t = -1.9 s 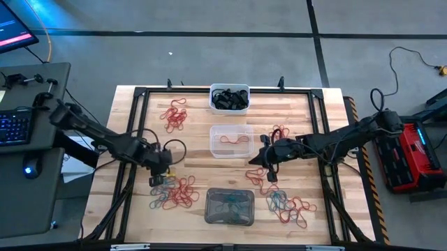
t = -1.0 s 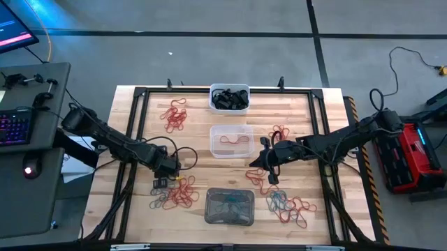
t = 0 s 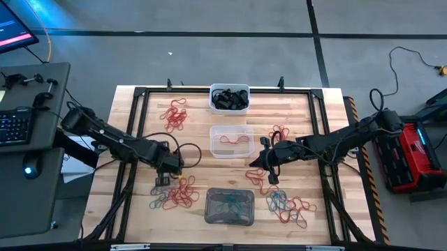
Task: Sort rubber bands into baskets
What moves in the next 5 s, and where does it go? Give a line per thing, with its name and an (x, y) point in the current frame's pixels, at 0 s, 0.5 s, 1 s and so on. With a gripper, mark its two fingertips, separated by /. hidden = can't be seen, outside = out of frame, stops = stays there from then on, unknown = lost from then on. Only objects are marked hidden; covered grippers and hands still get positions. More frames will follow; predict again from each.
teal rubber band: (171, 181) (175, 178) (193, 185) (211, 192) (230, 199) (233, 201) (236, 203) stops
robot's left gripper: (168, 167)/(168, 167) (171, 159)/(171, 159) (193, 165)/(193, 165) (214, 183)/(214, 183) (225, 195)/(225, 195) (230, 200)/(230, 200) (233, 201)/(233, 201) (232, 196)/(232, 197) (225, 185)/(222, 189) (207, 180)/(207, 180) (171, 176)/(171, 176)

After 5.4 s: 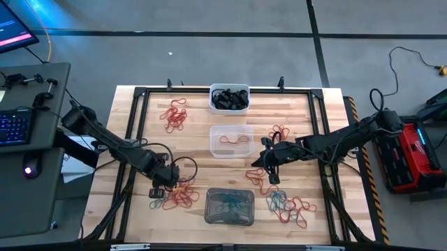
teal rubber band: hidden hidden hidden (179, 185) (193, 182) (217, 189) (231, 200) stops
robot's left gripper: (165, 179)/(165, 181) (165, 177)/(165, 182) (165, 179)/(165, 180) (176, 183)/(176, 183) (189, 182)/(189, 182) (214, 190)/(214, 190) (225, 200)/(225, 200) (225, 199)/(224, 200) (216, 199)/(216, 199) (192, 203)/(192, 203) (170, 208)/(170, 208)

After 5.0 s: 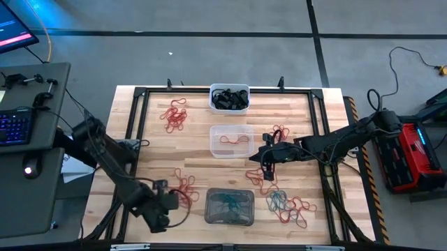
teal rubber band: hidden hidden hidden hidden hidden hidden hidden hidden (189, 191) (210, 196) (225, 200)
robot's left gripper: (170, 208)/(170, 208) (158, 204)/(158, 204) (156, 199)/(158, 202) (155, 204)/(155, 204) (151, 207)/(151, 207) (141, 195)/(141, 195) (141, 193)/(141, 194) (157, 189)/(157, 189) (190, 188)/(190, 188) (217, 189)/(217, 189) (231, 201)/(231, 201)

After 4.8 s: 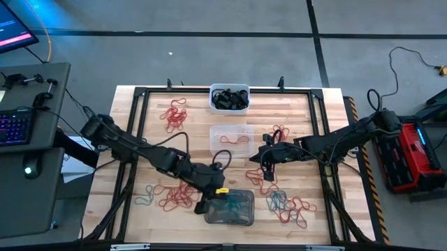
teal rubber band: (222, 199) (228, 203) (233, 206) stops
teal rubber band: (145, 197) (145, 197) (145, 197) (145, 197) (145, 197) hidden hidden hidden hidden hidden (219, 204)
robot's left gripper: (227, 198)/(227, 198) (234, 198)/(234, 198) (232, 199)/(231, 200) (218, 196)/(217, 201) (182, 199)/(182, 199) (155, 207)/(155, 207) (151, 203)/(153, 207) (150, 198)/(152, 203) (152, 202)/(152, 202) (175, 202)/(175, 202) (205, 194)/(205, 195)

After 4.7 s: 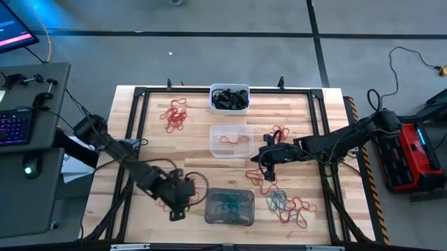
teal rubber band: hidden (219, 204) (229, 208) stops
robot's left gripper: (188, 198)/(188, 198) (214, 196)/(214, 196) (226, 204)/(226, 204) (228, 196)/(227, 200) (231, 199)/(231, 200) (233, 198)/(233, 198) (223, 177)/(223, 177) (219, 163)/(219, 163) (216, 160)/(216, 160) stops
robot's right gripper: (251, 160)/(251, 160) (251, 160)/(251, 160) (251, 160)/(251, 160) (251, 160)/(251, 160) (251, 160)/(251, 160) (251, 160)/(251, 160) (250, 163)/(250, 163) (250, 166)/(250, 166) (261, 178)/(261, 175) (279, 192)/(280, 188) (276, 195)/(277, 190)

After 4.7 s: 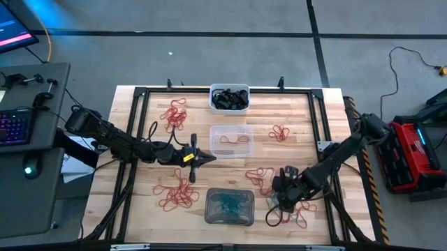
teal rubber band: (278, 199) hidden hidden hidden hidden (251, 195) (236, 198) (229, 201) stops
robot's right gripper: (279, 194)/(280, 189) (274, 194)/(275, 190) (275, 195)/(275, 194) (273, 194)/(273, 194) (268, 187)/(268, 187) (255, 192)/(255, 192) (241, 193)/(241, 193) (233, 201)/(233, 201) (239, 204)/(238, 199) (270, 202)/(270, 200) (276, 198)/(276, 194)

